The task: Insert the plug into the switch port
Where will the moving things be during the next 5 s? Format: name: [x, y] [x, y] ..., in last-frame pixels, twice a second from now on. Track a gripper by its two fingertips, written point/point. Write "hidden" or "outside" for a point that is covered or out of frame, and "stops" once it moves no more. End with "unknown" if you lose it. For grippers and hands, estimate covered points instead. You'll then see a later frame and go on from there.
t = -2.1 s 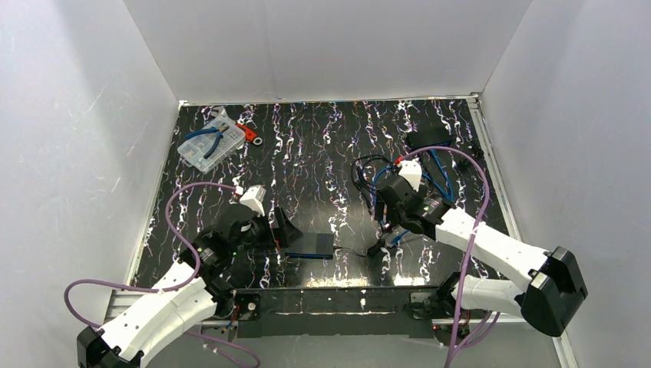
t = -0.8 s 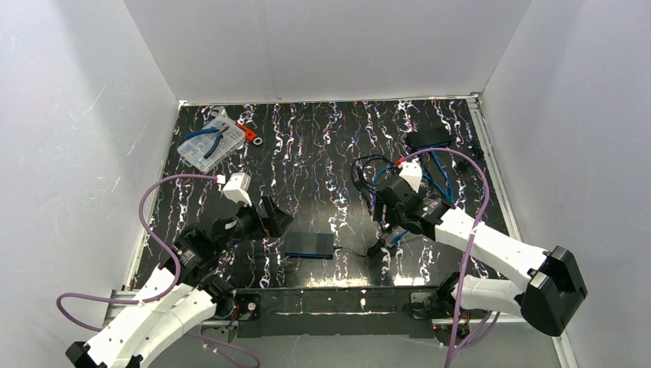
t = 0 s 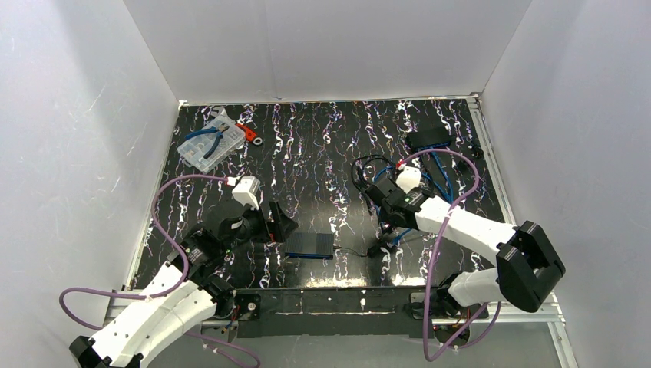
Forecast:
black network switch with blue ports: [309, 245] [309, 245] [309, 245] [309, 245] [309, 245] [310, 239] [303, 233] stops
black power adapter with bundled cord: [376, 246] [376, 246] [376, 246] [377, 243] [367, 222] [352, 199] [329, 178] stops
robot's right gripper: [389, 214]/[404, 218] [394, 213]/[405, 217] [398, 214]/[398, 214] [390, 207]/[390, 207] [363, 186]/[363, 186] [341, 162]/[341, 162] [319, 154]/[319, 154] [313, 165]/[324, 162] [325, 155]/[342, 150] [358, 189]/[375, 178] [360, 197]/[374, 184]

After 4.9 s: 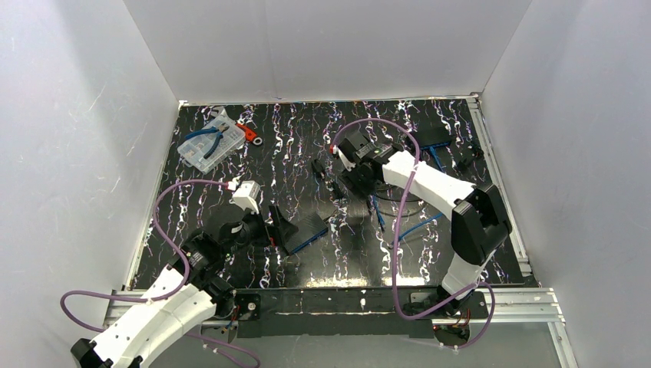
small black box hub: [428, 137] [428, 137] [428, 137] [428, 137] [420, 149] [407, 166] [401, 179] [400, 182] [400, 179] [401, 172] [404, 169]
coiled black ethernet cable: [372, 177] [372, 177] [372, 177] [372, 177] [372, 178] [365, 184] [358, 191] stops
blue ethernet cable: [431, 198] [431, 198] [431, 198] [431, 198] [420, 210] [402, 229] [393, 244] [391, 247] [395, 245] [415, 236] [427, 232]
blue ethernet cable: [403, 187] [403, 187] [403, 187] [403, 187] [403, 189] [394, 203] [388, 214] stops
black cable with plug: [409, 188] [409, 188] [409, 188] [409, 187] [407, 191] [401, 209] [392, 223] [392, 222] [407, 206] [431, 179] [429, 185]
robot's left gripper: [274, 226]/[298, 228] [274, 224]/[297, 227] [274, 225]/[297, 229] [268, 225]/[292, 229] [268, 214]/[291, 223] [293, 219]/[307, 234] [308, 223]/[318, 236] [315, 227]/[321, 235] [310, 225]/[319, 237] [299, 220]/[311, 235] [290, 224]/[303, 242]
robot's right gripper: [363, 198]/[378, 185] [362, 198]/[374, 186] [368, 194]/[373, 189] [372, 191]/[372, 191] [369, 184]/[369, 184] [360, 223]/[360, 223] [348, 240]/[348, 240] [342, 243]/[342, 243] [352, 225]/[352, 225] [400, 156]/[400, 156] [439, 115]/[439, 115]

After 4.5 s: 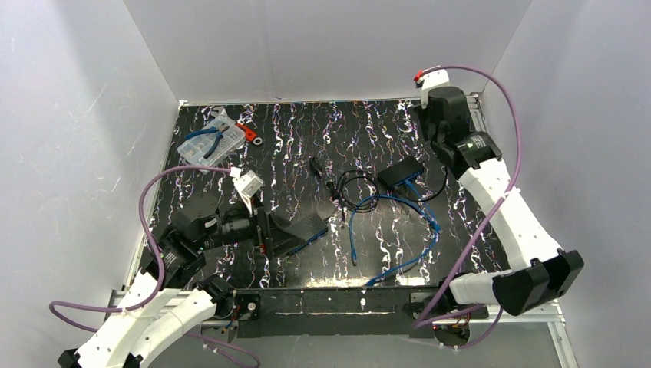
blue ethernet cable: [414, 236] [427, 232] [440, 229] stops
black cable with plug: [431, 179] [429, 185] [426, 191] [422, 217] [420, 229] stops
robot's right gripper: [434, 119]/[434, 119] [422, 151]/[422, 151] [404, 181]/[420, 179] [374, 172]/[392, 167] [356, 184]/[370, 181] [341, 173]/[353, 173] [338, 180]/[350, 181] [337, 181]/[347, 182] [345, 181]/[345, 181] [351, 182]/[351, 182] [358, 187]/[358, 187]

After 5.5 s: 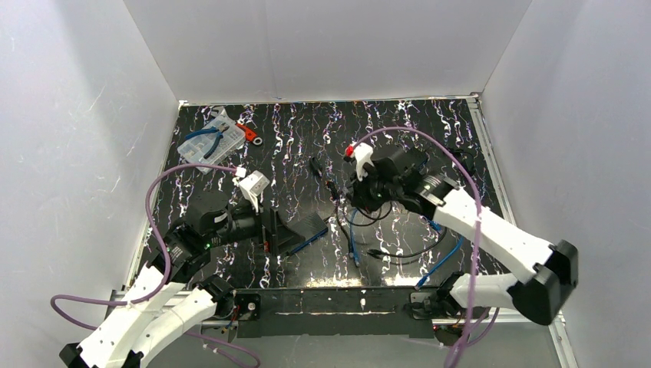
coiled black ethernet cable: [363, 216] [348, 237] [338, 232] [325, 215] [319, 204] [319, 201] [319, 203] [320, 204] [321, 205] [323, 216] [328, 225]
robot's left gripper: [289, 223]/[305, 239] [295, 225]/[307, 242] [300, 230]/[312, 240] [305, 236]/[315, 240] [307, 236]/[313, 237] [307, 237]/[311, 237] [308, 236]/[309, 236] [309, 235]/[309, 235] [306, 241]/[307, 241] [300, 256]/[301, 257] [300, 260]/[300, 261]
robot's right gripper: [352, 202]/[352, 202] [349, 227]/[349, 227] [339, 234]/[339, 234] [320, 226]/[320, 226] [315, 226]/[315, 226] [315, 225]/[315, 225] [316, 227]/[316, 227] [320, 235]/[323, 224] [331, 243]/[334, 223] [323, 264]/[321, 245] [312, 264]/[309, 245]

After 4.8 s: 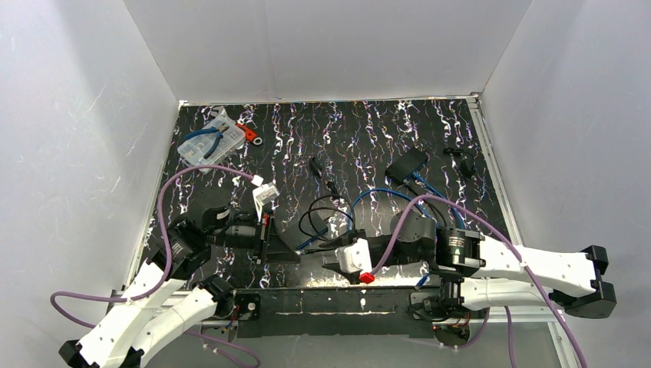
coiled black ethernet cable: [327, 223] [330, 228] [331, 231] [331, 233] [332, 233] [332, 230] [361, 217] [401, 211] [383, 237] [374, 239] [365, 240]
robot's left gripper: [300, 257]/[300, 258] [300, 261]/[300, 262] [297, 264]/[297, 265] [296, 266]/[296, 267] [295, 267]/[295, 268] [295, 259]/[295, 267] [286, 231]/[298, 250] [282, 223]/[304, 230] [275, 225]/[300, 226] [276, 226]/[300, 224] [284, 230]/[307, 230]
robot's right gripper: [321, 266]/[318, 247] [310, 265]/[308, 247] [305, 266]/[303, 252] [303, 266]/[301, 258] [300, 266]/[299, 261] [300, 258]/[300, 257] [348, 191]/[348, 191] [354, 210]/[354, 210] [343, 246]/[343, 245] [330, 257]/[330, 257] [324, 259]/[324, 258]

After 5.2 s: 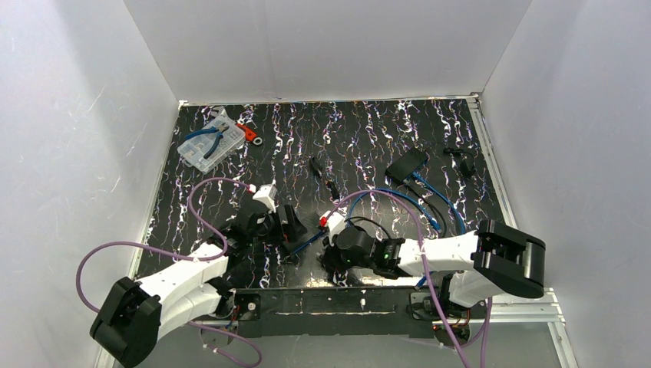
black network switch with blue ports: [303, 233] [307, 238] [312, 241] stops
robot's left gripper: [285, 230]/[307, 230] [295, 241]/[312, 243] [301, 250]/[314, 251] [301, 251]/[313, 252] [302, 252]/[312, 253] [302, 252]/[311, 253] [303, 252]/[311, 252] [305, 252]/[312, 252] [305, 250]/[309, 250] [305, 246]/[309, 246] [298, 253]/[307, 253]

